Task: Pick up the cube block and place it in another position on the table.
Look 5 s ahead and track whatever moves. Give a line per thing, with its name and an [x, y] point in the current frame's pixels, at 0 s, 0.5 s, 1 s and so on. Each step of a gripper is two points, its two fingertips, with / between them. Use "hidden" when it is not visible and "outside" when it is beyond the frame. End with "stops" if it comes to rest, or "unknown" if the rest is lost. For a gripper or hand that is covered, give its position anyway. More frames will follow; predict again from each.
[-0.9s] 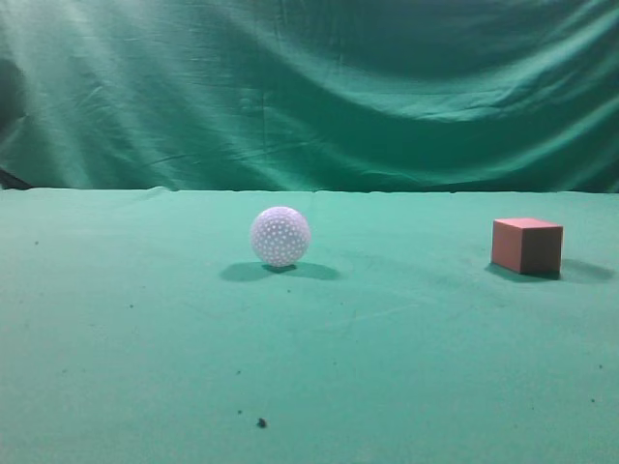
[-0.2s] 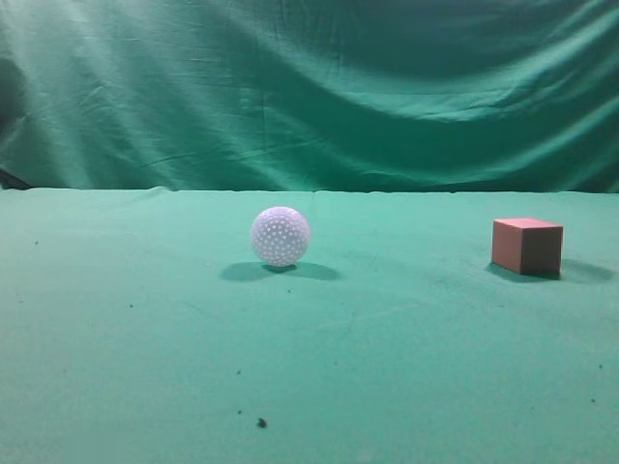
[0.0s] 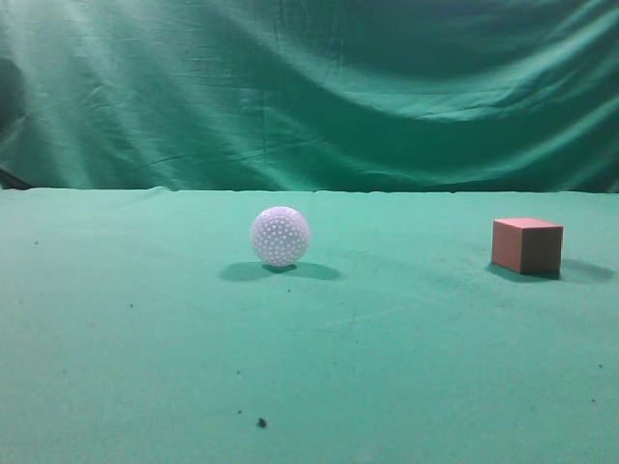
red cube block: [527, 246] [527, 246] [527, 246] [527, 246] [527, 246] [527, 246] [527, 244] [536, 168] [519, 189] [508, 212] [508, 212]
black robot gripper: outside outside outside outside outside [502, 200]/[600, 193] [508, 235]/[572, 228] [520, 174]/[563, 170] [498, 192]/[548, 189] [472, 206]/[546, 204] outside

